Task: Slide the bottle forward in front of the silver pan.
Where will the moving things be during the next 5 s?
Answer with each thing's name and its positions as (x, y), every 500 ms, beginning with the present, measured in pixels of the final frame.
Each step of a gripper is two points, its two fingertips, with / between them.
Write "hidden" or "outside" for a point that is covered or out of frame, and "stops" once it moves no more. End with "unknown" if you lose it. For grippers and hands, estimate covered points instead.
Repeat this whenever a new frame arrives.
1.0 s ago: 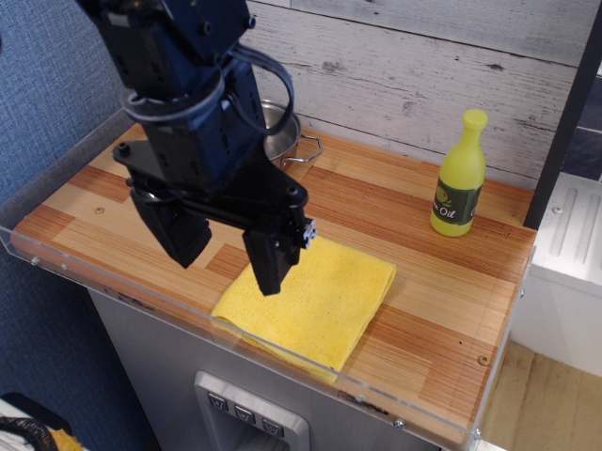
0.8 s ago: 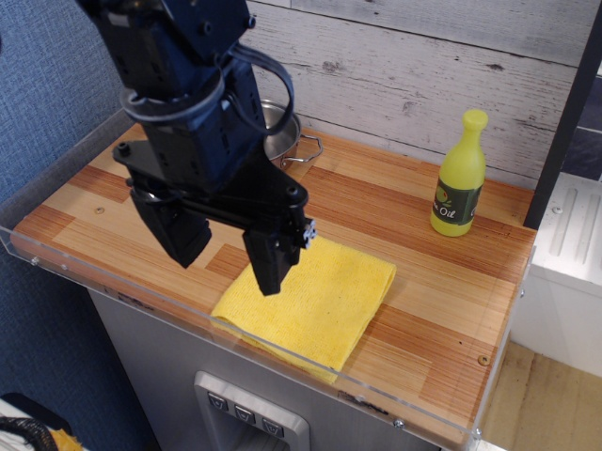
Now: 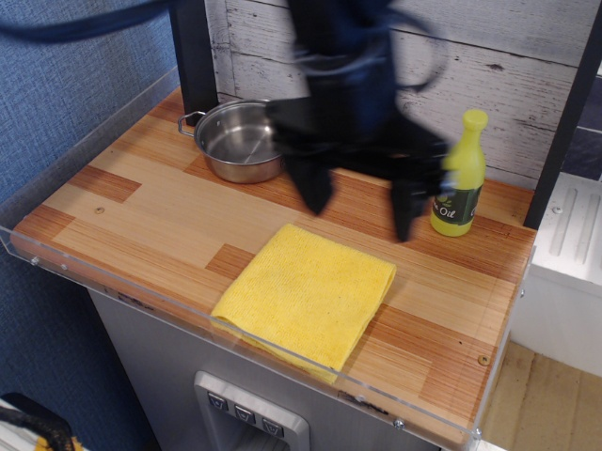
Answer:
yellow-green oil bottle: (460, 179) (460, 179) (460, 179) (460, 179) (460, 179) (447, 170) (404, 148) (289, 159) (194, 172) (158, 185) (154, 191)
black robot gripper: (317, 213)/(403, 241) (400, 163)/(482, 188) (438, 132)/(516, 158) (434, 125)/(503, 144) (449, 142)/(485, 151) (437, 133)/(469, 140) (390, 110)/(425, 115) (267, 123)/(301, 122) (167, 140)/(201, 136) (129, 156)/(163, 152) (125, 163)/(158, 158)

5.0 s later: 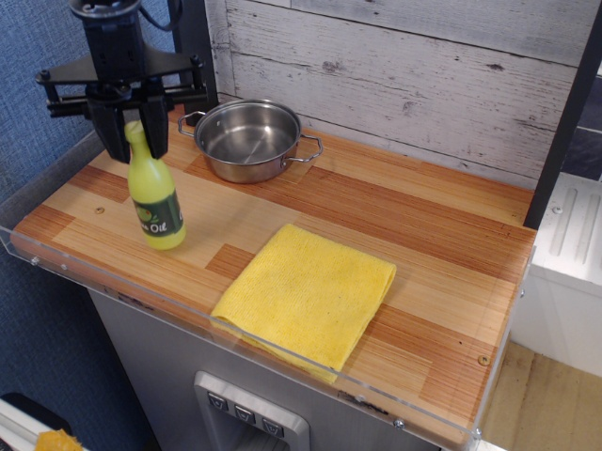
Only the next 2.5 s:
black robot gripper: (125, 163)/(158, 158) (111, 160)/(166, 151) (96, 158)/(175, 145) (136, 97)/(219, 91) (219, 31)/(304, 37) (313, 33)/(404, 42)

